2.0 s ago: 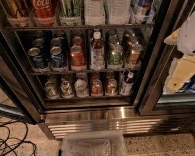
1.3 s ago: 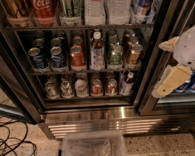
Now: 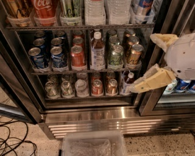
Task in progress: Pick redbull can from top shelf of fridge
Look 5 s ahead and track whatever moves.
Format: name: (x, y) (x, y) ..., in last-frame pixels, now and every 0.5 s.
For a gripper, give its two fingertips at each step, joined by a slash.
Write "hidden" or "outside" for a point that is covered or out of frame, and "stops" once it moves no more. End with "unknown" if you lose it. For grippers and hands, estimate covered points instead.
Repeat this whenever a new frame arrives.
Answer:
robot gripper: (129, 89)/(151, 36) (126, 85)/(152, 36) (119, 74)/(156, 29) (112, 59)/(161, 20) (124, 41)/(176, 12) (134, 27)/(184, 7) (119, 27)/(165, 11) (103, 32)/(152, 12) (108, 27)/(150, 12) (113, 23)/(149, 11) (112, 17)/(147, 6)

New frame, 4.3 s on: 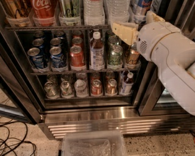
robot gripper: (112, 24)/(148, 12) (113, 20)/(148, 8) (110, 12)/(145, 3) (113, 16)/(147, 9) (117, 18)/(147, 11) (119, 12)/(149, 8) (122, 8)/(151, 5) (127, 7)/(154, 5) (129, 5)/(155, 3) (131, 3)/(155, 2) (132, 4)/(155, 2)

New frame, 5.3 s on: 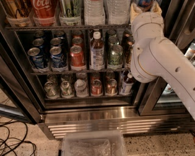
blue and silver Red Bull can: (143, 8) (143, 7) (143, 6) (144, 4) (147, 1) hidden hidden hidden hidden (162, 25) (155, 38)
silver slim can: hidden hidden hidden hidden hidden (139, 5) (141, 6) (143, 8) stops
robot gripper: (133, 4)/(156, 2) (133, 2)/(155, 0) (134, 0)/(154, 0) (135, 0)/(154, 0) (137, 0)/(156, 0) outside outside outside (158, 0)/(175, 0) (145, 29)/(165, 21) (138, 42)/(158, 35)

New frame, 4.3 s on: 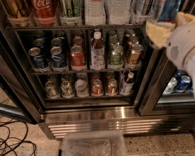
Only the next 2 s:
blue and silver Red Bull can: (164, 20) (158, 34) (153, 38) (147, 42) (137, 52)
robot gripper: (147, 24)/(167, 16) (140, 38)/(160, 30) (136, 42)/(156, 35) (130, 46)/(150, 38) (120, 56)/(141, 48)

